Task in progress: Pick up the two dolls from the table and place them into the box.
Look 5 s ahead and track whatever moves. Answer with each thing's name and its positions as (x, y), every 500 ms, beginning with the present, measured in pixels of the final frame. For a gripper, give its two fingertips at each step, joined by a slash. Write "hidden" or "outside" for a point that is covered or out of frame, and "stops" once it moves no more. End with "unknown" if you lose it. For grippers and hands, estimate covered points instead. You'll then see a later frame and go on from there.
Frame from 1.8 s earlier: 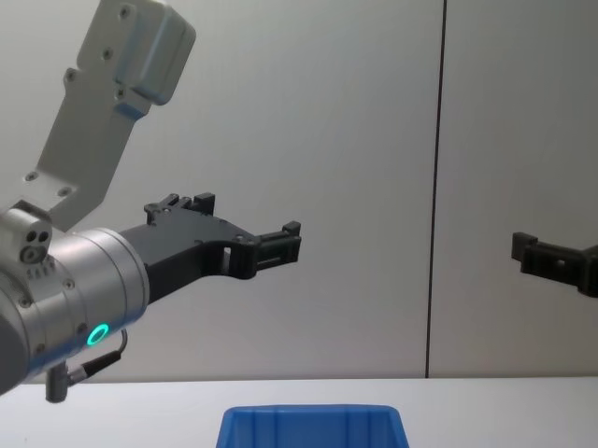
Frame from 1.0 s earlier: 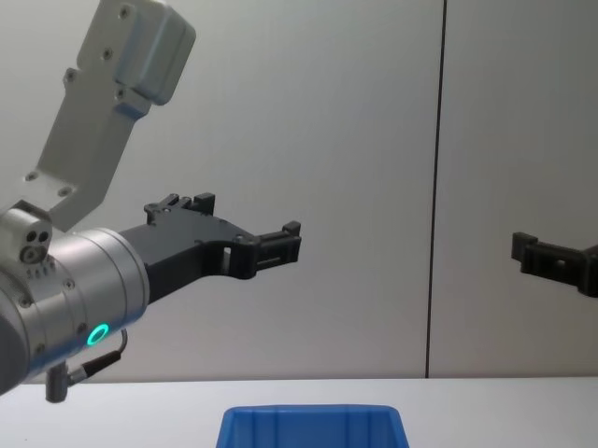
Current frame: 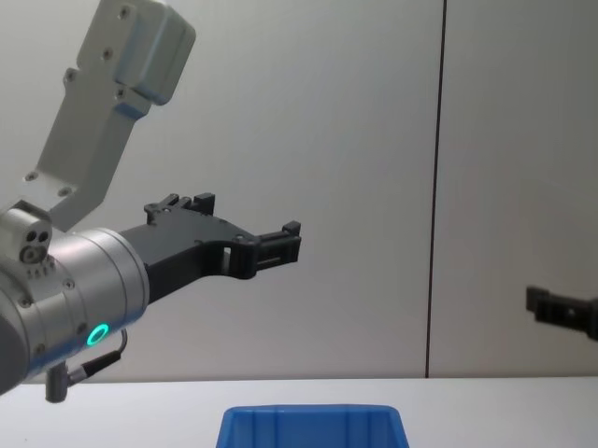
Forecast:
pink toy animal: hidden hidden hidden hidden hidden hidden hidden (509, 379) (418, 345) hidden hidden
robot's right gripper: (536, 304)/outside (572, 380)/outside outside outside outside outside outside (504, 399)/(530, 395) (413, 364)/(437, 357) (285, 365)/(330, 346) (260, 371)/(323, 344)

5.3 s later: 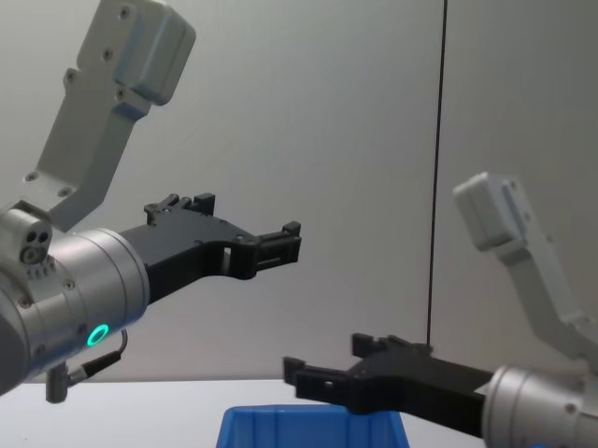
robot's right gripper: (292, 371)/(357, 347) (379, 377)/(448, 358) (461, 425)/(537, 411) outside outside outside outside (454, 440)/(480, 434) (375, 379)/(405, 368) (307, 379)/(369, 353) (350, 390)/(422, 366)

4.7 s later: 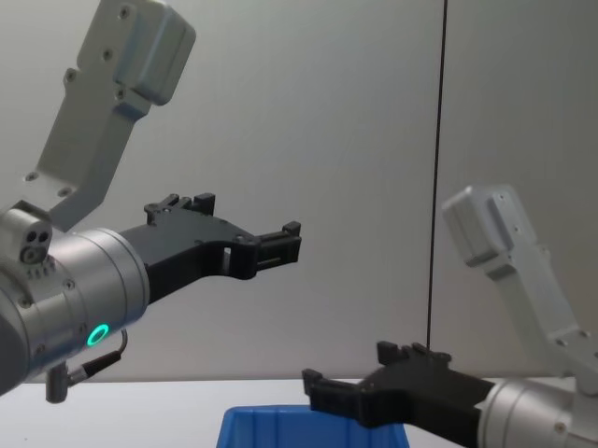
robot's left gripper: (206, 203)/(285, 231) (206, 203)/(285, 232) (199, 210)/(278, 238) (156, 260)/(235, 283) (122, 335)/(199, 358) (100, 401)/(173, 429) (95, 436)/outside outside outside outside outside
robot's right gripper: (315, 385)/(385, 357) (387, 396)/(460, 374) (468, 414)/(548, 396) (495, 420)/(578, 403) (504, 422)/(587, 406) stops

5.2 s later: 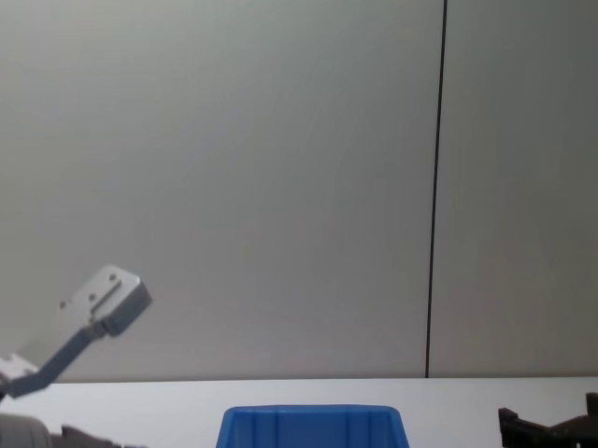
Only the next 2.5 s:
blue toy: hidden (174, 333) (210, 301) hidden hidden hidden
robot's left gripper: outside (149, 350)/(158, 355) (202, 277)/(209, 281) (266, 245)/(283, 254) (290, 226)/(332, 245) (254, 208)/(311, 232)

